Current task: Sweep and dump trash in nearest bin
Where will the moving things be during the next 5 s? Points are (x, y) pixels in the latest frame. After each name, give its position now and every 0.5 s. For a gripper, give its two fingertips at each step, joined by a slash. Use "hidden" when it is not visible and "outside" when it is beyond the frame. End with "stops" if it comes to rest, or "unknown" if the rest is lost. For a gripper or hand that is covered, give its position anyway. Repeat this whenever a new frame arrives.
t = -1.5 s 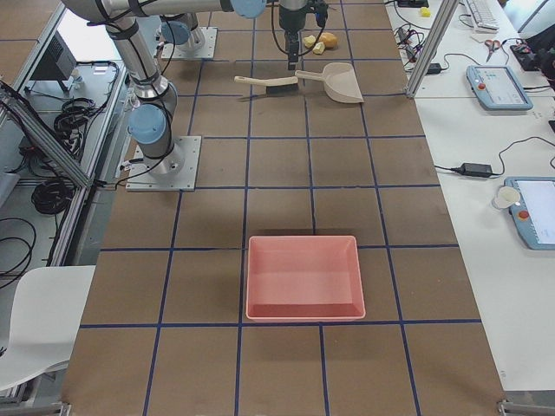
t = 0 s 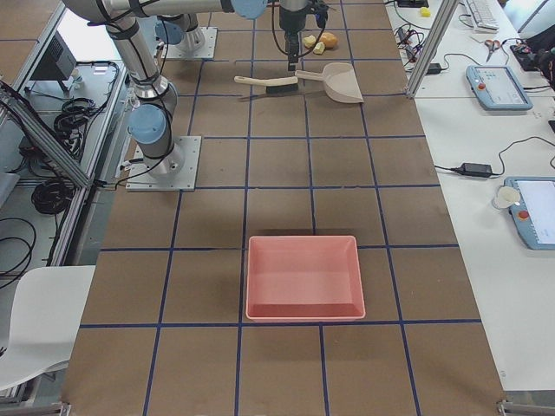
beige dustpan: (337, 82) (337, 82) (337, 82) (337, 82) (340, 81) (345, 76) (350, 72) (354, 57) (351, 40) (344, 28) (336, 16)
robot's left gripper: (295, 3)/(294, 14) (309, 38)/(310, 50) (306, 62)/(306, 74) (303, 70)/(304, 81) (303, 74)/(303, 82) (304, 77)/(304, 82) (313, 68)/(313, 71) (319, 46)/(318, 50) (318, 23)/(316, 27) (313, 2)/(309, 5) outside

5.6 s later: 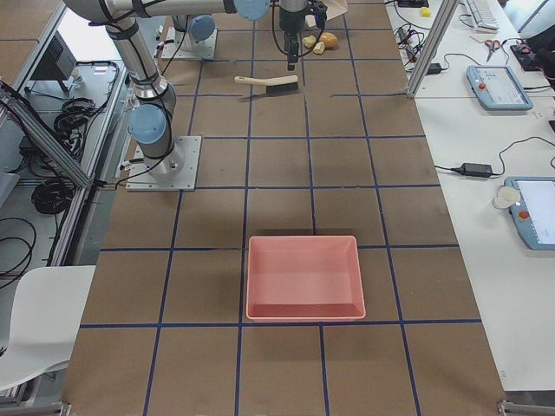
beige dustpan: (328, 8) (325, 10) (322, 13) (320, 16) (318, 19) (316, 23) (315, 25) stops
robot's left gripper: outside outside outside outside outside outside (302, 1)/(297, 2) (303, 3)/(298, 3) stops

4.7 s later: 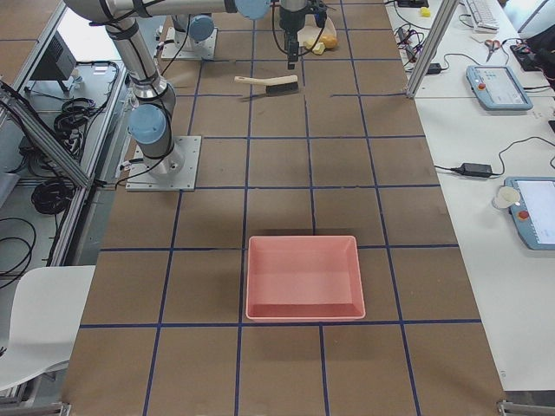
robot's right gripper: (288, 51)/(291, 68) (288, 51)/(291, 68) (288, 51)/(291, 69) (288, 51)/(291, 69) (287, 52)/(290, 69) (270, 45)/(273, 61) (248, 49)/(250, 64) (244, 71)/(247, 85) (244, 78)/(247, 90) (245, 84)/(246, 88) (246, 84)/(247, 88)

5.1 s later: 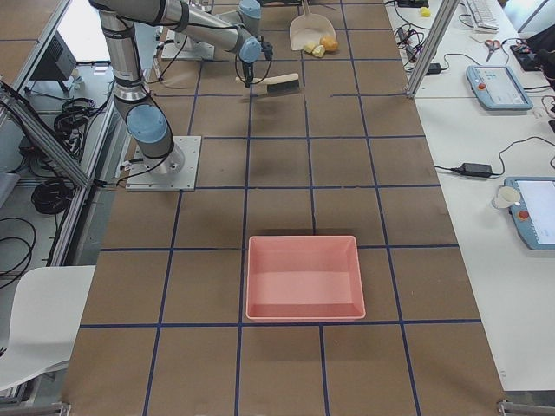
hand brush with black bristles: (271, 82) (277, 77) (291, 67) (303, 61) (312, 55) (313, 51) (313, 47) (307, 37) (298, 24) stops
orange bread roll: (328, 42) (328, 42) (328, 42) (328, 42) (328, 42) (328, 40) (328, 38) (328, 36) hidden hidden (315, 34)
yellow sponge piece: (318, 50) (318, 50) (318, 50) (318, 50) (318, 50) hidden hidden hidden (295, 35) (297, 39) (298, 41)
pale yellow food scrap: (310, 45) (310, 45) (310, 45) (310, 45) (310, 45) (310, 43) (310, 42) (306, 37) (301, 33) stops
robot's right gripper: (246, 84)/(247, 87) (253, 77)/(254, 81) (266, 64)/(265, 68) (281, 47)/(279, 51) (290, 46)/(288, 49) (297, 45)/(295, 48) (292, 46)/(291, 49) (282, 40)/(283, 44) (272, 29)/(274, 32) (272, 31)/(274, 34) (275, 28)/(277, 31)

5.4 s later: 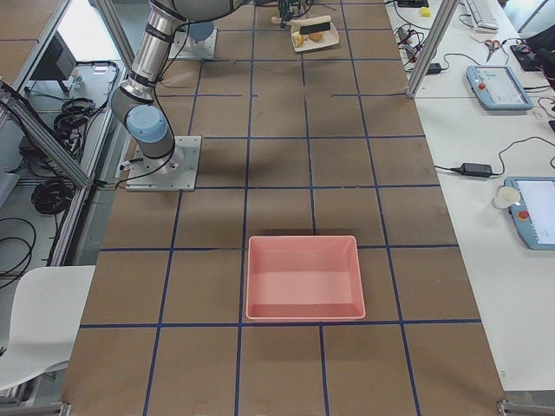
hand brush with black bristles: (306, 24) (300, 53) (294, 82) (287, 102) (283, 110) (283, 110) (283, 111) (283, 111) (284, 114) (287, 123) (288, 127)
robot's left gripper: (304, 11)/(298, 12) (303, 4)/(298, 5) outside outside outside outside outside outside outside outside outside
robot's right gripper: (280, 26)/(282, 30) (282, 36)/(283, 39) (272, 71)/(271, 75) (255, 101)/(254, 105) (252, 106)/(252, 111) (252, 106)/(252, 111) (252, 107)/(252, 112) (253, 107)/(253, 112) (254, 110)/(254, 115) (260, 120)/(259, 124) (259, 122)/(259, 127)

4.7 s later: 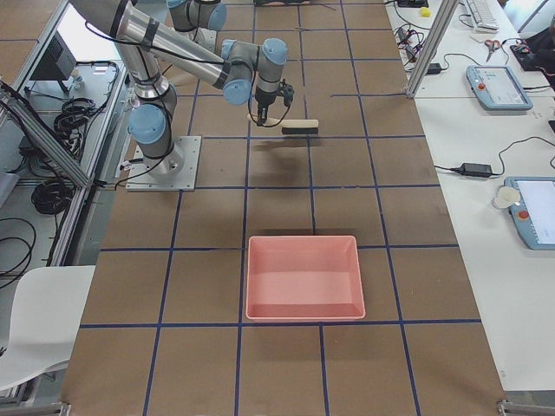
robot's right gripper: (260, 121)/(260, 126) (259, 123)/(259, 128) (259, 124)/(258, 129) (259, 117)/(259, 132) (269, 111)/(268, 128) (286, 88)/(287, 105) (299, 58)/(300, 75) (297, 52)/(299, 69) (295, 49)/(296, 66) stops

